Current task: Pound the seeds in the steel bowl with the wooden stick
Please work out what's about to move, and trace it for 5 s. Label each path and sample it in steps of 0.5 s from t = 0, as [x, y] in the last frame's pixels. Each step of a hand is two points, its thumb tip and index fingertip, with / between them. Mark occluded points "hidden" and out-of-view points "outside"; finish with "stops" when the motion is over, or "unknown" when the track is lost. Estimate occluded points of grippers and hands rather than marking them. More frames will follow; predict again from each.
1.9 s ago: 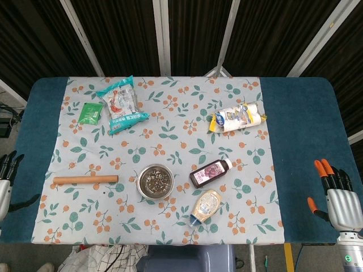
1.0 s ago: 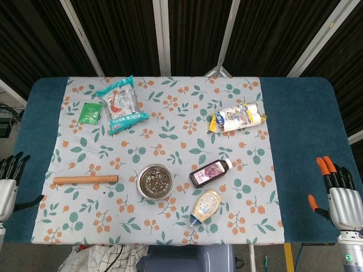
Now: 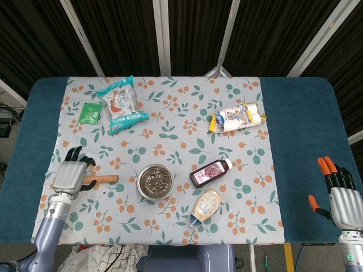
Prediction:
wooden stick: [86, 180] [86, 180] [85, 180] [84, 180] [85, 182] [88, 180] [96, 166] [114, 152] [140, 154] [155, 162] [163, 169]
left robot hand: [95, 181]/[94, 165] [107, 182]/[107, 169] [112, 182]/[112, 171] [110, 181]/[110, 172] [111, 180]/[110, 171] [113, 175]/[112, 166] [119, 162]/[118, 152] [133, 149]/[132, 139] [153, 152]/[154, 141] [162, 160]/[163, 149] [166, 166]/[168, 154]

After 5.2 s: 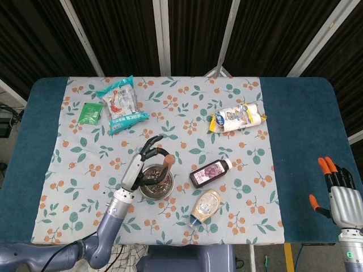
wooden stick: [164, 171] [162, 172] [161, 172] [161, 171] [162, 171] [163, 172] [161, 174] [163, 173] [161, 173] [158, 172] [158, 168]

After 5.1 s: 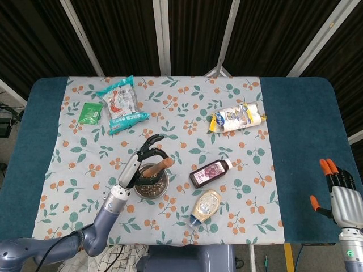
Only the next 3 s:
wooden stick: [158, 168] [148, 162] [109, 152] [83, 154] [76, 164] [86, 165] [88, 168]
left robot hand: [164, 169]/[167, 158] [158, 164]/[161, 153] [124, 153]/[126, 143] [102, 154]/[104, 144] [99, 163]/[100, 154] [107, 167]/[108, 158] [107, 169]/[106, 145]

